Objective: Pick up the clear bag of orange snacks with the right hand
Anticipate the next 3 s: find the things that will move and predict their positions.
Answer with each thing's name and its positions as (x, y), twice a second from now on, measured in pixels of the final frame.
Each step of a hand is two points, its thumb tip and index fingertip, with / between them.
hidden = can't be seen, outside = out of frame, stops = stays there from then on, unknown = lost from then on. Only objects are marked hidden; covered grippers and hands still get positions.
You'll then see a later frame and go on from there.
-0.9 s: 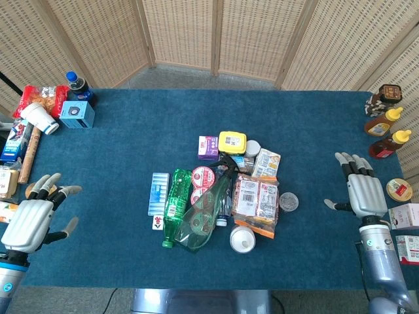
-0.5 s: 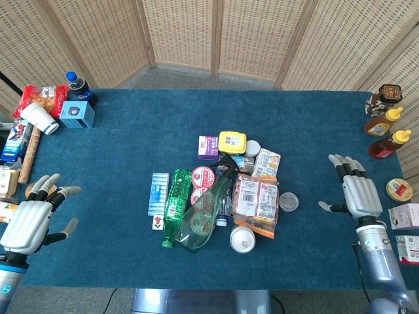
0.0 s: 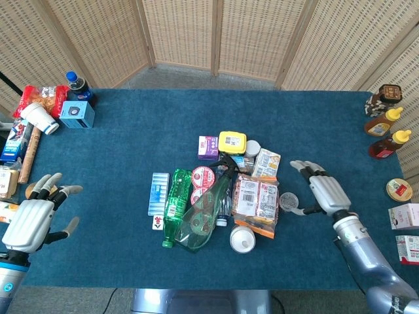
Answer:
clear bag of orange snacks: (255, 205) (255, 205) (250, 203) (250, 197) (263, 177) (262, 166) (262, 159)
jar with white lid: (242, 239) (242, 239) (236, 245) (234, 258) stops
green spray bottle with black nozzle: (204, 209) (204, 209) (200, 207) (196, 203) stops
pack of red-lidded cups: (202, 200) (202, 200) (198, 198) (193, 197) stops
left robot hand: (78, 218)/(82, 188) (71, 218)/(75, 188) (65, 219)/(69, 188) (67, 218)/(70, 188) stops
right robot hand: (292, 210)/(291, 163) (270, 217)/(263, 171) (260, 215)/(247, 175) (259, 203)/(251, 174) (272, 188)/(271, 153) (272, 177)/(273, 141) (272, 171)/(274, 134)

